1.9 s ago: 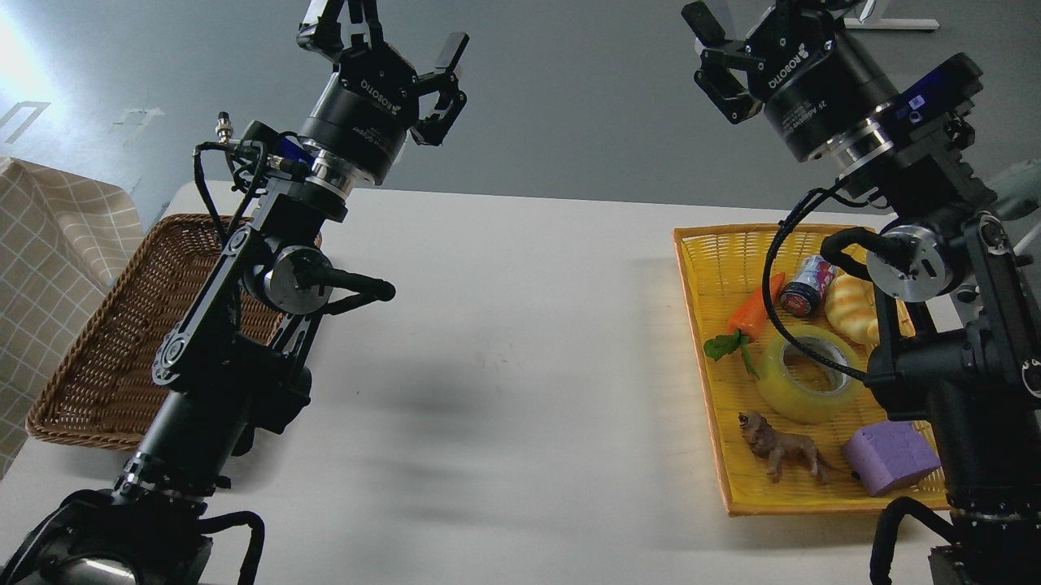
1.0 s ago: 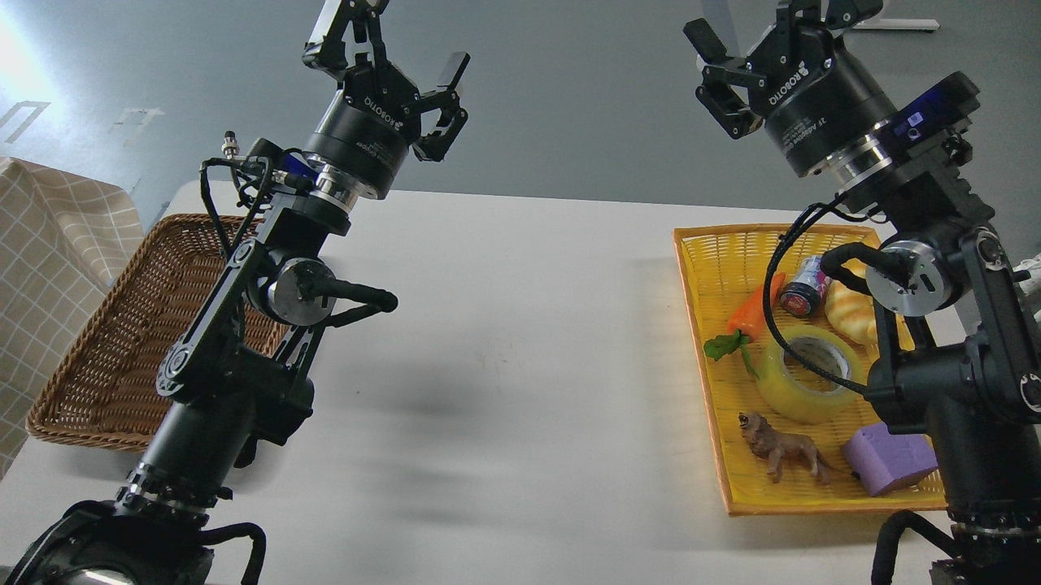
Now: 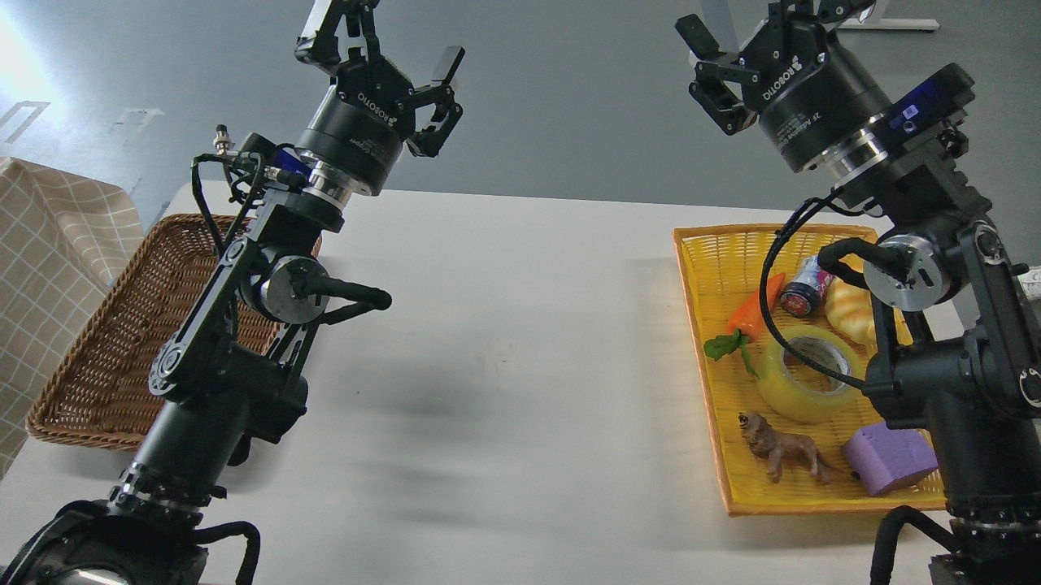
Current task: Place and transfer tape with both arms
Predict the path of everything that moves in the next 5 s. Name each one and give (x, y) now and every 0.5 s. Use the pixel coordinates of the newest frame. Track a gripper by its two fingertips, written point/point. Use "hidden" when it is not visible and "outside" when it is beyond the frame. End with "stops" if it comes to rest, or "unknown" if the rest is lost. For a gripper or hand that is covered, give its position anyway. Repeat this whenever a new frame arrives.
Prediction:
robot's left gripper: outside/(451, 44) outside/(449, 45) outside/(447, 49) outside/(448, 49) outside/(447, 51) outside/(449, 55) outside/(447, 64) outside/(447, 68) stops
robot's right gripper: outside/(687, 12) outside/(684, 20) outside/(635, 47) outside/(659, 26) (846, 16)/(835, 88) outside/(1010, 64) (980, 111)/(994, 154) (882, 276)/(937, 278) (870, 326)/(923, 331) (840, 356)/(888, 355) (845, 356)/(896, 355)

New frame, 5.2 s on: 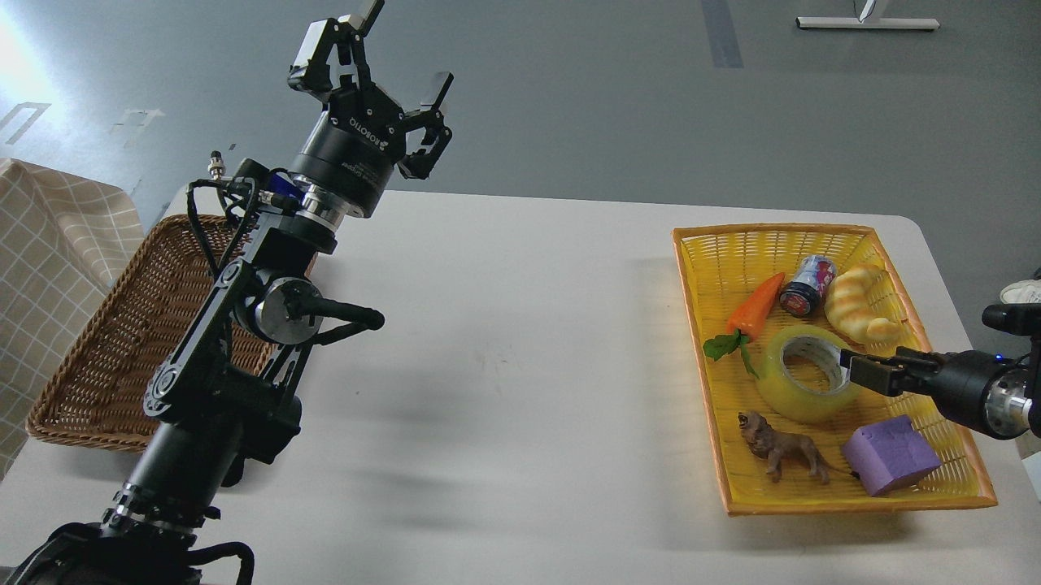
yellow tape roll: (808, 372) (808, 372) (810, 373) (813, 374) (800, 337) (777, 265) (754, 193) (623, 217) (547, 264) (528, 329) (525, 346)
robot's left gripper: (374, 2)/(440, 70) (367, 6)/(432, 73) (363, 6)/(428, 73) (351, 4)/(417, 72) (351, 4)/(417, 72) (352, 3)/(418, 71) (349, 2)/(415, 70) (348, 2)/(414, 70) outside/(405, 66) outside/(395, 60) outside/(390, 58)
robot's right gripper: (841, 357)/(891, 355) (830, 357)/(876, 354) (842, 361)/(861, 360) (843, 362)/(851, 362) (839, 354)/(847, 354) (844, 315)/(852, 314) (789, 175)/(797, 174) (655, 195)/(663, 193) (571, 243)/(578, 240) (550, 309)/(556, 305) (548, 323)/(555, 319)

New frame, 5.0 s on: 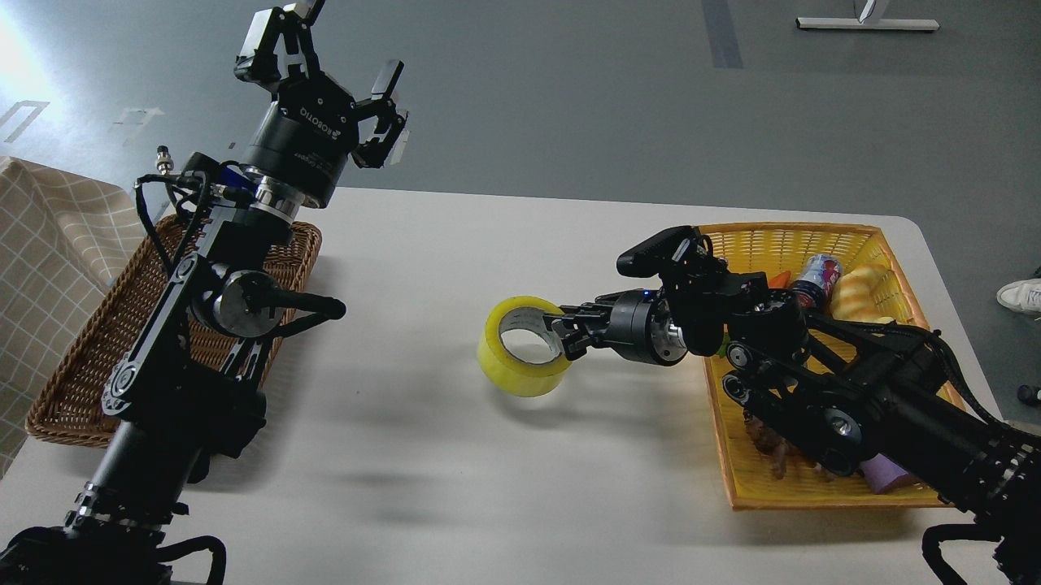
yellow tape roll: (525, 346) (534, 361) (534, 365) (533, 371) stops
robot's left gripper: outside/(390, 58) outside/(384, 55) outside/(381, 54) outside/(378, 53) outside/(374, 52) outside/(359, 58) outside/(370, 62) outside/(386, 45) outside/(409, 36) outside/(424, 50) outside/(426, 58)
robot's right gripper: (548, 323)/(555, 319) (554, 340)/(561, 336) (553, 343)/(562, 337) (548, 352)/(565, 341) (536, 360)/(582, 331) (559, 245)/(612, 225) (629, 158)/(681, 160) (749, 9)/(749, 62) outside outside outside

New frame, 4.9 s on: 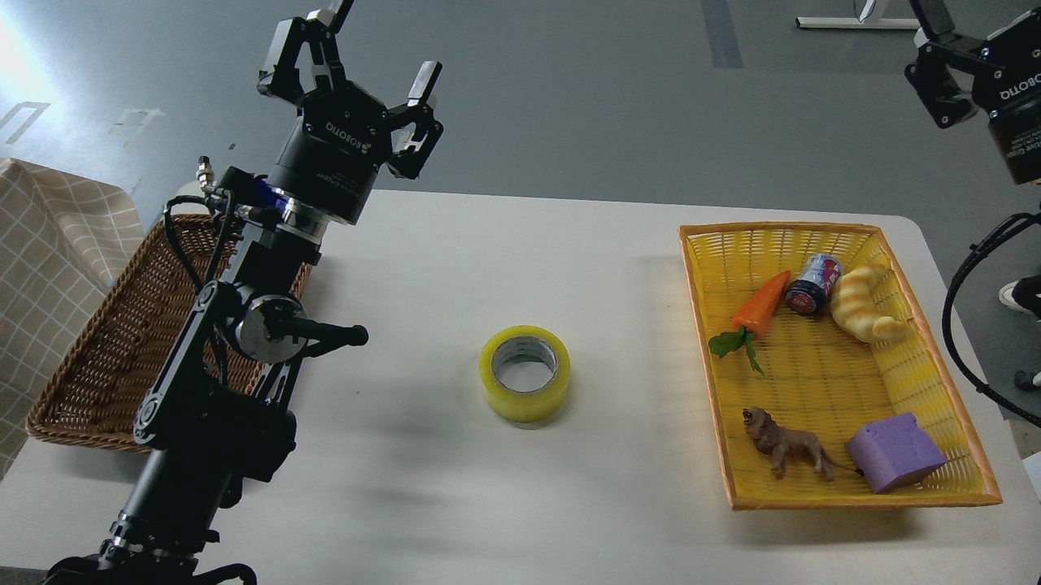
robot's left gripper: outside/(427, 58) outside/(423, 62) (342, 5)/(419, 71) (342, 5)/(420, 71) (342, 3)/(420, 69) (342, 5)/(420, 71) (344, 5)/(422, 70) outside/(410, 54) outside/(444, 29) (526, 8)/(505, 53) (616, 219)/(561, 189)
robot's right gripper: outside outside outside outside outside outside outside outside outside outside/(883, 6) outside/(879, 20)

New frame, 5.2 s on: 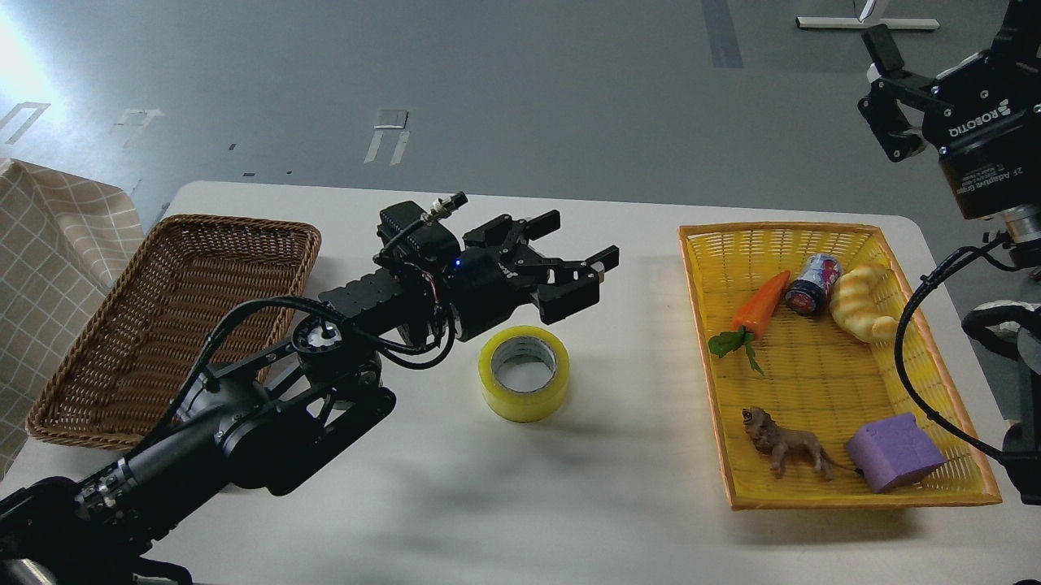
yellow tape roll: (525, 372) (525, 372) (525, 372) (525, 370) (522, 352) (519, 333) (434, 246) (286, 212) (188, 260) (193, 294) (194, 316)
robot's left gripper: (614, 260)/(561, 227) (577, 330)/(528, 298) (558, 349)/(511, 319) (531, 348)/(518, 340) (516, 342)/(516, 342) (501, 309)/(501, 309) (421, 205)/(421, 205) (246, 151)/(246, 151) (150, 236)/(150, 236) (163, 274)/(163, 274) (178, 299)/(140, 289)
robot's right gripper: outside/(880, 21) outside/(881, 20) outside/(880, 27) outside/(880, 42) outside/(878, 59) outside/(876, 63) outside/(875, 63) outside/(872, 58) outside/(869, 69) (970, 2)/(867, 78) (968, 5)/(866, 81)

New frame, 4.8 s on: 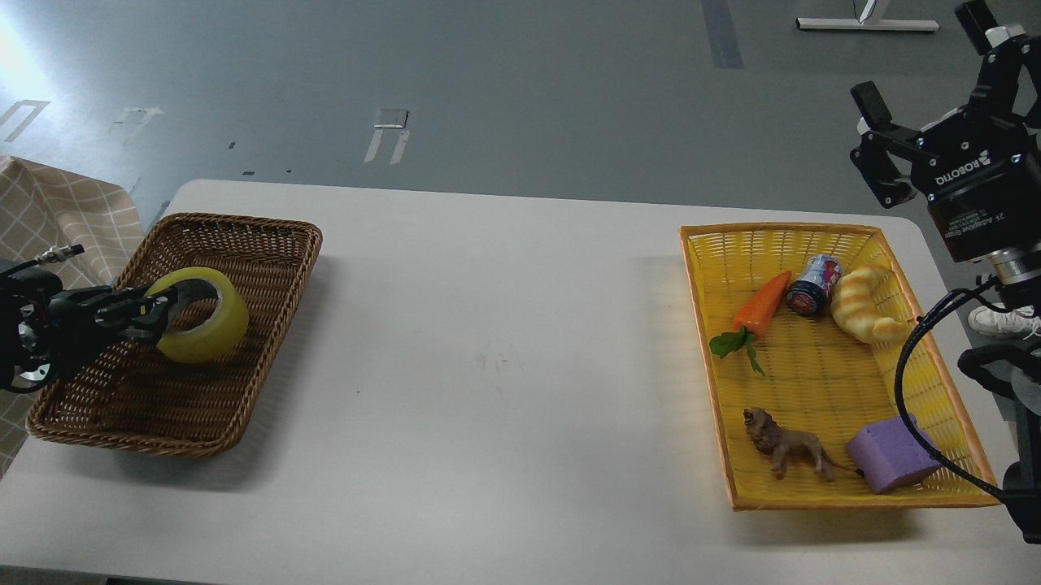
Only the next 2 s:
robot's left gripper: (169, 292)/(163, 290) (187, 304)/(134, 289) (155, 232)/(100, 241) (257, 82)/(246, 126) outside/(406, 38)

